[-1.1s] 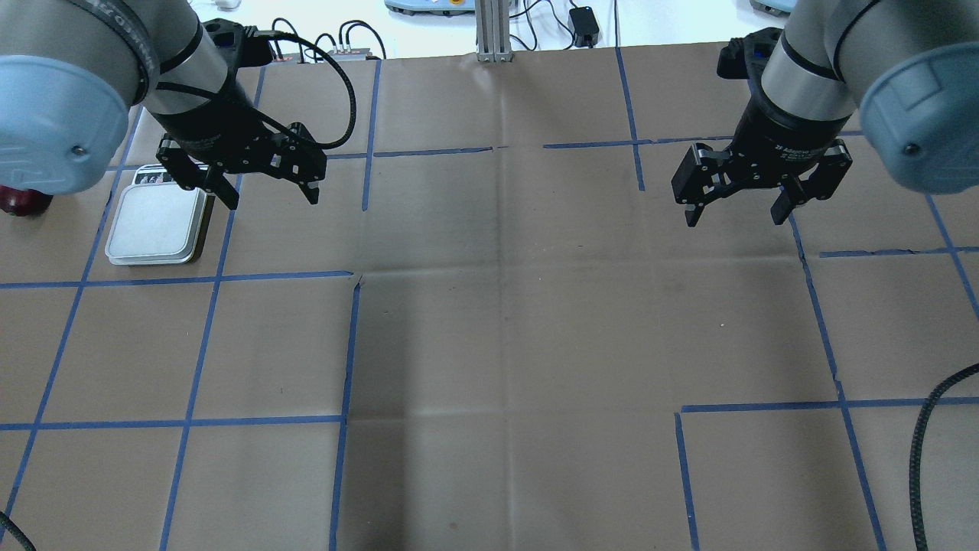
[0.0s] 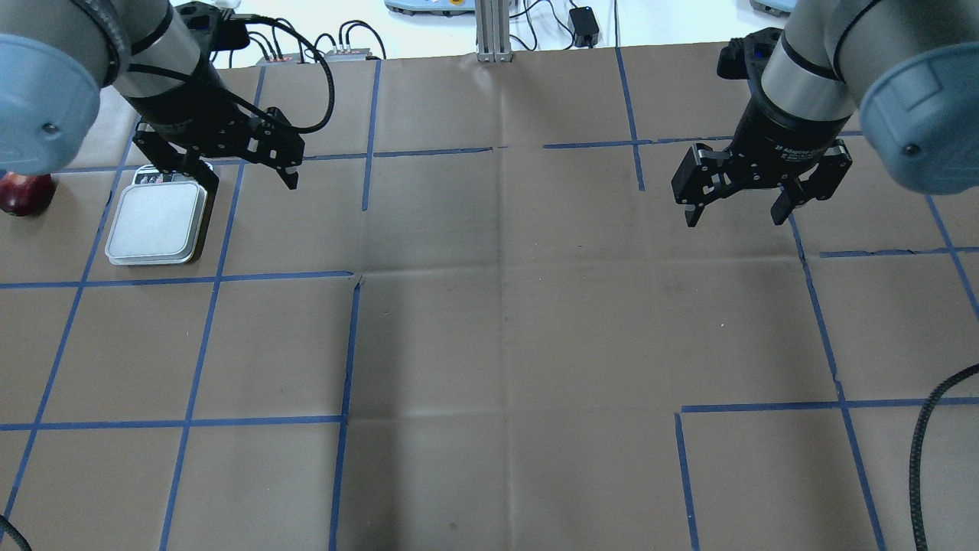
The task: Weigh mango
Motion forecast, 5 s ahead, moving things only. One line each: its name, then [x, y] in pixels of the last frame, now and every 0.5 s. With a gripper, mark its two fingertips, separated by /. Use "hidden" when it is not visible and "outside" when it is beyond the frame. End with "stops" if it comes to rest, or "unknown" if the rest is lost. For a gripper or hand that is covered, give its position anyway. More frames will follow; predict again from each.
dark red mango: [24, 187] [24, 187] [24, 187] [24, 187] [24, 187] [22, 184] [15, 174] [8, 165] [13, 156] [52, 149] [91, 144]
robot's left gripper: [203, 185]/[274, 179] [62, 170]/[127, 166] outside outside outside/[1, 163] [11, 177]/[50, 178] [22, 184]/[55, 184] [6, 168]/[34, 169] [30, 140]/[60, 136] [83, 131]/[114, 124] [92, 158]/[124, 150]

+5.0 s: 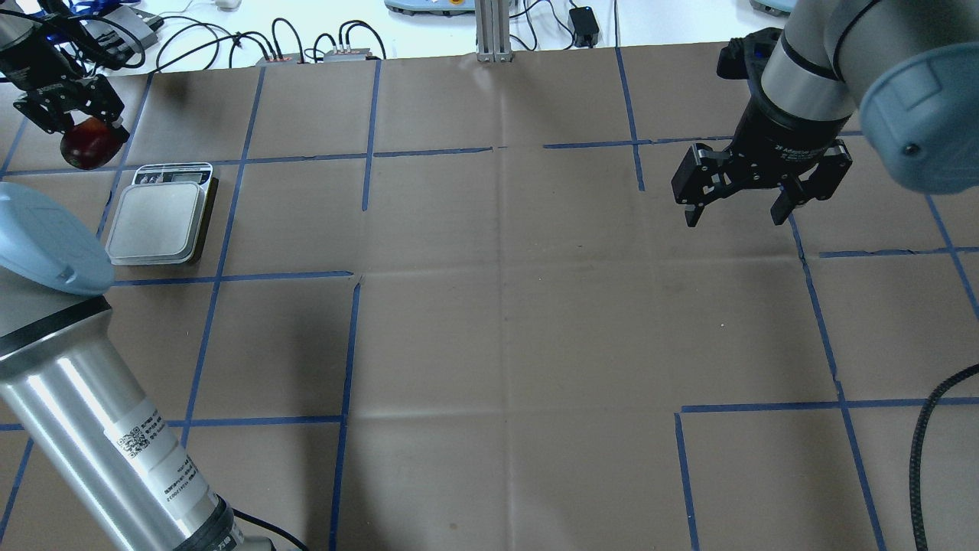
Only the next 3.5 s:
dark red mango: [90, 142] [118, 188] [138, 205] stops
robot's left gripper: [92, 157]/[124, 149] [119, 191]/[151, 184] [134, 205]/[167, 199] [101, 181]/[152, 173] [106, 143]/[166, 132] [142, 133]/[212, 116] [218, 158]/[291, 145] [237, 183]/[309, 171]

